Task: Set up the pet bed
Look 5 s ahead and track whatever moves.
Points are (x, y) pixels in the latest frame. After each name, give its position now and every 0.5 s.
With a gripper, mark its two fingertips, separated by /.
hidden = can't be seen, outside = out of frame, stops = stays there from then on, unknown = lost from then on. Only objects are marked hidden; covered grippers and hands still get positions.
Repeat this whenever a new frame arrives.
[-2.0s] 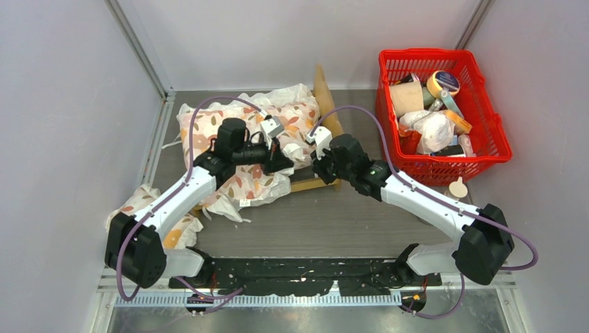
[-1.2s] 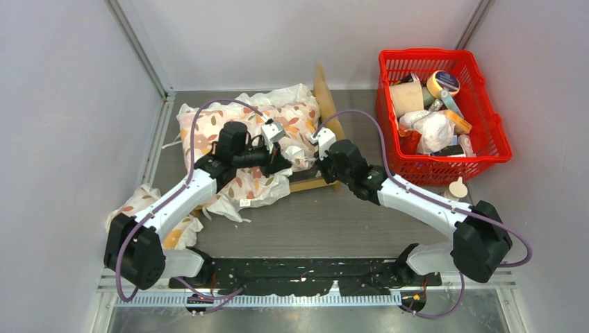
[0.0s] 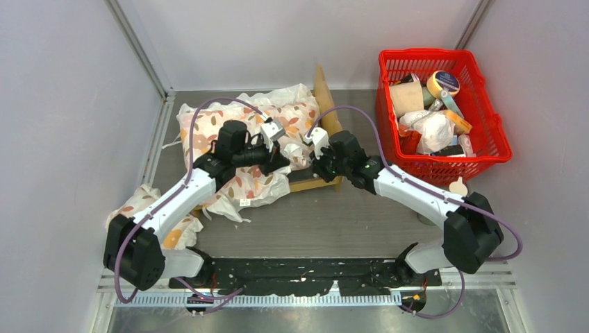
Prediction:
robot's right gripper: (314, 170)/(314, 170) (314, 171)/(316, 169) (317, 159)/(324, 152) (319, 162)/(324, 152) (316, 165)/(318, 156) (315, 172)/(317, 163) (315, 168)/(315, 168) (313, 177)/(314, 177) (315, 173)/(320, 163) (317, 171)/(322, 162) (313, 169)/(316, 157)

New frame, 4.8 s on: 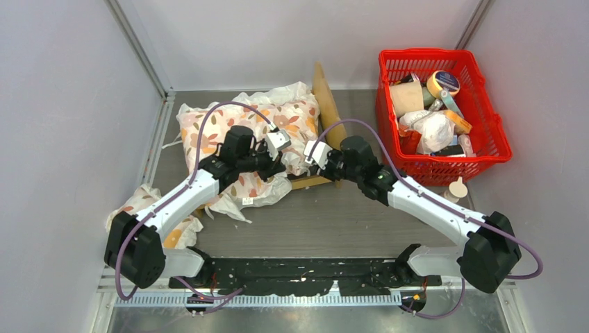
robot's left gripper: (285, 168)/(285, 168) (287, 169)/(287, 169) (287, 169)/(287, 169) (288, 170)/(288, 170) (290, 173)/(290, 173) (293, 176)/(294, 177) (284, 164)/(293, 180) (283, 163)/(290, 180) (286, 171)/(292, 189) (293, 176)/(298, 194) (298, 185)/(299, 186)
robot's right gripper: (318, 167)/(322, 157) (312, 175)/(315, 164) (315, 164)/(315, 164) (320, 172)/(321, 172) (331, 179)/(333, 178) (339, 187)/(345, 184) (326, 188)/(333, 186) (313, 189)/(321, 187) (324, 181)/(329, 180) (332, 177)/(338, 177) (338, 182)/(346, 181)

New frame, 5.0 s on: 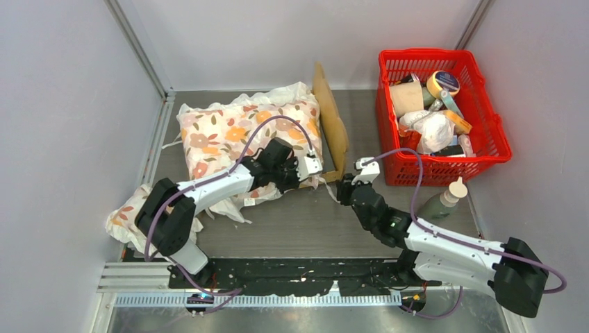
robot's left gripper: (298, 185)/(299, 186) (302, 179)/(303, 181) (304, 176)/(305, 177) (305, 170)/(306, 172) (305, 170)/(306, 172) (305, 169)/(305, 171) (304, 167)/(305, 169) (304, 168)/(305, 169) (302, 167)/(308, 172) (291, 164)/(297, 169) (310, 207)/(318, 213)
robot's right gripper: (337, 181)/(345, 180) (330, 196)/(336, 193) (314, 198)/(324, 190) (309, 181)/(320, 174) (320, 171)/(326, 168) (325, 182)/(325, 182) (321, 186)/(321, 186) (318, 185)/(319, 185) (316, 195)/(316, 195) (316, 204)/(316, 203) (322, 209)/(322, 209)

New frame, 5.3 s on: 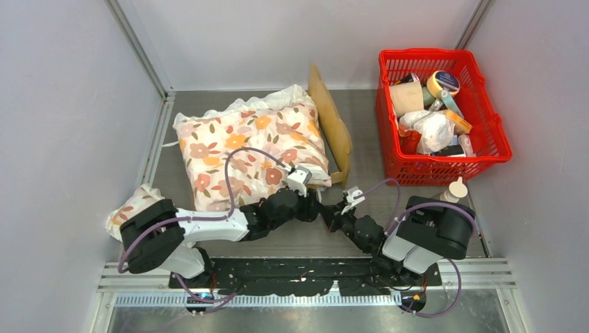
robot's left gripper: (313, 201)/(323, 205) (314, 192)/(325, 194) (314, 197)/(324, 198) (325, 198)/(328, 198) (318, 197)/(326, 198) (322, 200)/(322, 200) (309, 202)/(309, 202) (303, 204)/(303, 204) (305, 204)/(305, 204) (306, 204)/(306, 204) (323, 202)/(323, 202)
robot's right gripper: (318, 206)/(319, 205) (317, 206)/(317, 206) (317, 208)/(318, 208) (317, 208)/(318, 208) (317, 209)/(317, 209) (315, 210)/(316, 209) (315, 202)/(326, 198) (326, 195)/(337, 192) (331, 198)/(343, 193) (324, 189)/(332, 186) (337, 178)/(338, 178)

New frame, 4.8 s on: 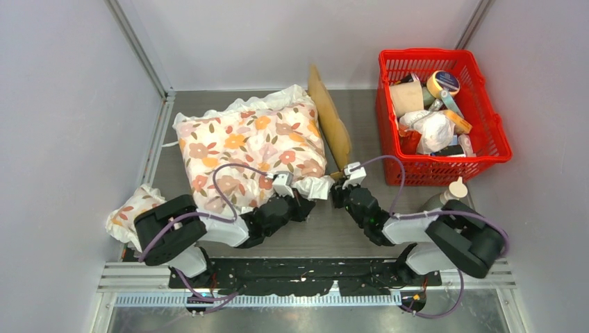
robot's left gripper: (314, 202)/(314, 202) (333, 200)/(333, 200) (341, 197)/(341, 197) (344, 196)/(344, 196) (343, 196)/(343, 196) (343, 197)/(343, 197) (344, 198)/(344, 198) (344, 197)/(344, 197) (344, 198)/(347, 198) (348, 197)/(348, 197) (343, 206)/(343, 206)
robot's right gripper: (331, 185)/(331, 185) (342, 182)/(343, 182) (346, 194)/(348, 194) (338, 204)/(347, 204) (340, 205)/(353, 203) (333, 212)/(343, 208) (333, 211)/(341, 207) (336, 206)/(340, 203) (339, 203)/(339, 203) (339, 205)/(350, 201) (348, 197)/(360, 197)

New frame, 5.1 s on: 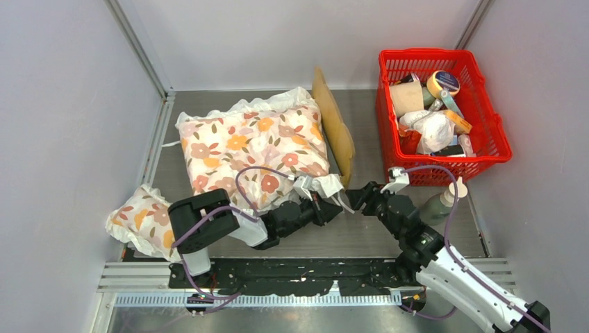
robot's left gripper: (342, 207)/(342, 207) (344, 212)/(344, 212) (344, 212)/(344, 212) (343, 208)/(343, 208) (342, 203)/(342, 203) (343, 204)/(343, 204) (343, 205)/(343, 205) (344, 210)/(344, 210) (342, 214)/(342, 214) (341, 213)/(341, 213) (334, 218)/(337, 220)
robot's right gripper: (347, 192)/(359, 193) (332, 199)/(341, 199) (336, 194)/(345, 194) (346, 205)/(357, 207) (345, 211)/(348, 212) (335, 217)/(335, 217) (329, 219)/(335, 219) (344, 210)/(355, 212) (335, 198)/(346, 198) (325, 201)/(327, 201) (331, 203)/(331, 203)

